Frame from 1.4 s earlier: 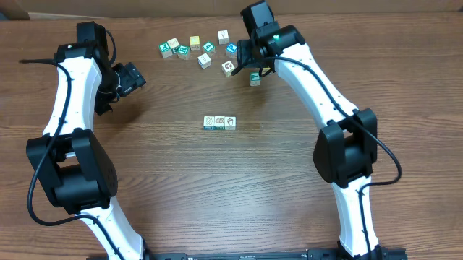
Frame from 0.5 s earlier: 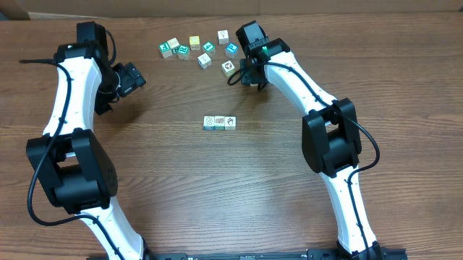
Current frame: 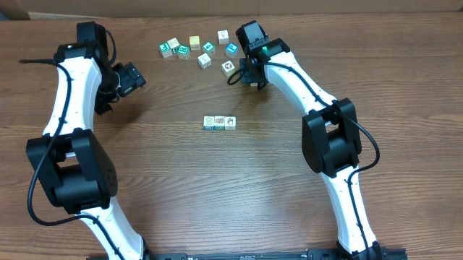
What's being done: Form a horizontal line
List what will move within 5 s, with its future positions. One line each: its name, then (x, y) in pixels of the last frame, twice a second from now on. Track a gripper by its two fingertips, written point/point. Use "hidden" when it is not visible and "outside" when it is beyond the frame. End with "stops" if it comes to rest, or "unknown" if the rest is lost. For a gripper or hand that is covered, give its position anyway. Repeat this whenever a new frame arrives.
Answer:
green 7 block: (255, 79) (256, 81) (258, 83) (261, 87) (260, 100) (252, 115) (249, 119) stops
robot's right gripper: (253, 75)/(262, 74) (253, 77)/(263, 76) (255, 78)/(262, 77) (262, 79)/(270, 79) (259, 99)/(267, 100) (252, 111)/(260, 111) (247, 117)/(255, 117) (247, 117)/(255, 117) (247, 120)/(257, 120) (247, 111)/(259, 112) (262, 105)/(268, 105)

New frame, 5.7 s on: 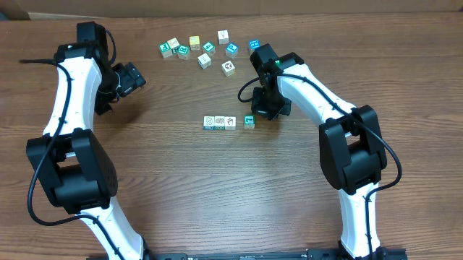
robot's right gripper: (266, 115)/(266, 115) (264, 119)/(264, 119) (260, 121)/(260, 121) (257, 121)/(257, 121) (257, 121)/(257, 121) (256, 121)/(256, 121) (256, 122)/(256, 122) (254, 122)/(254, 122) (252, 123)/(252, 123) stops

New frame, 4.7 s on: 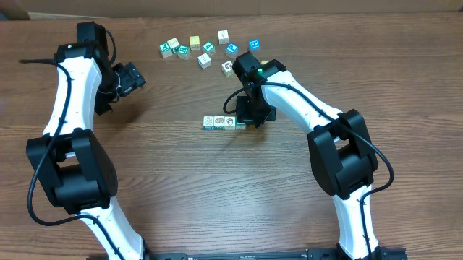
robot's right gripper: (250, 123)/(250, 123) (251, 115)/(251, 115) (246, 105)/(246, 105) (245, 109)/(245, 109) (243, 110)/(243, 110) (242, 112)/(242, 112) (242, 113)/(242, 113) (242, 113)/(242, 113) (247, 108)/(248, 108) (271, 94)/(291, 97) (285, 87)/(315, 95)

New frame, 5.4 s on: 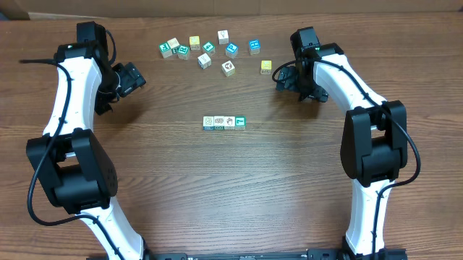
robot's left gripper: (111, 107)/(139, 87) (111, 107)/(139, 87) (111, 107)/(139, 87) (109, 104)/(137, 84) (81, 80)/(115, 54) (92, 132)/(126, 107) (100, 136)/(133, 112) (97, 140)/(131, 115) (96, 154)/(130, 129) (97, 158)/(131, 133) (82, 91)/(117, 72)

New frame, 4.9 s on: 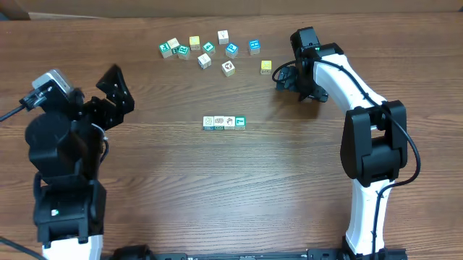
robot's left gripper: (80, 89)/(115, 69) (81, 104)/(117, 90) (93, 130)/(128, 120) (96, 138)/(130, 131) (101, 145)/(134, 139) (106, 149)/(138, 141) (115, 158)/(145, 147) (115, 158)/(145, 147) (110, 157)/(147, 149) stops

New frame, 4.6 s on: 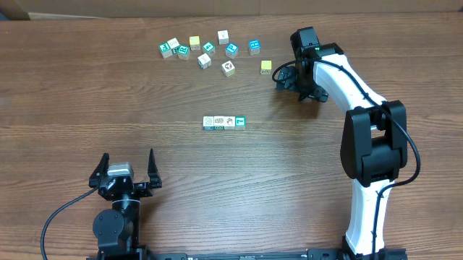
robot's right gripper: (285, 87)/(315, 95) (285, 87)/(315, 95) (285, 87)/(315, 95) (284, 87)/(314, 94) (283, 50)/(319, 59) (310, 28)/(352, 41) (324, 57)/(366, 69) (328, 120)/(369, 130) (331, 126)/(372, 136) (327, 148)/(366, 158) (326, 145)/(360, 150)

